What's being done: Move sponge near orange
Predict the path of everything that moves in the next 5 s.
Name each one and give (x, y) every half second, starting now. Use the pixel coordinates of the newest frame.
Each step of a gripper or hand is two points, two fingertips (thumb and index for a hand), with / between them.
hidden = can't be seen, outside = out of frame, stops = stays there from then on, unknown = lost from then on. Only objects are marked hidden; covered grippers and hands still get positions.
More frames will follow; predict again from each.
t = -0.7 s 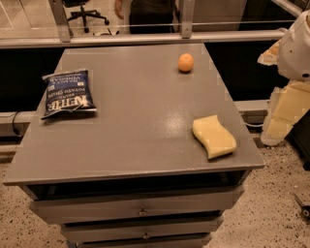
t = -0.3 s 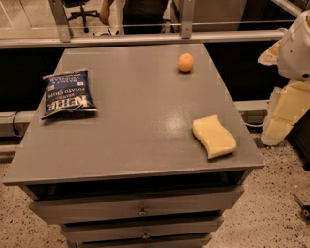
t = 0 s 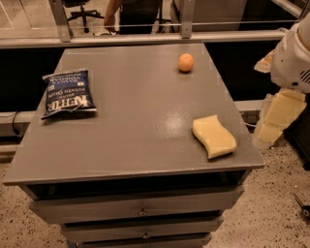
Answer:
yellow sponge: (214, 137) (214, 137) (214, 137) (214, 137) (214, 137) (216, 137) (222, 122) (226, 107) (219, 99) (209, 90) (201, 87)
robot gripper: (261, 146)/(256, 67) (234, 155)/(245, 86) (212, 162)/(231, 99) (197, 167)/(220, 106) (191, 166)/(216, 107) (202, 153)/(218, 124) (211, 133)/(224, 115) (216, 117)/(229, 99) (209, 108)/(221, 91) (200, 98)/(212, 83) (194, 95)/(204, 80)
human hand: (113, 29)/(114, 34) (62, 21)/(65, 27) (26, 13)/(28, 18) (6, 7)/(8, 12) outside outside outside outside outside outside outside

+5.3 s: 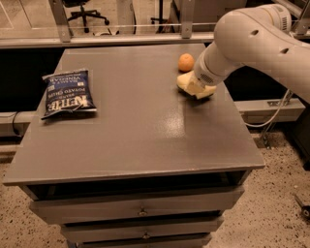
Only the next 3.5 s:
yellow sponge: (196, 85) (197, 81) (198, 78) (200, 77) (201, 77) stops
robot gripper: (189, 93)/(199, 79) (190, 90)/(200, 76) (192, 86)/(201, 73) (193, 85)/(203, 71) (194, 85)/(204, 71) (192, 93)/(209, 58) (208, 93)/(229, 47) (225, 89)/(248, 41)

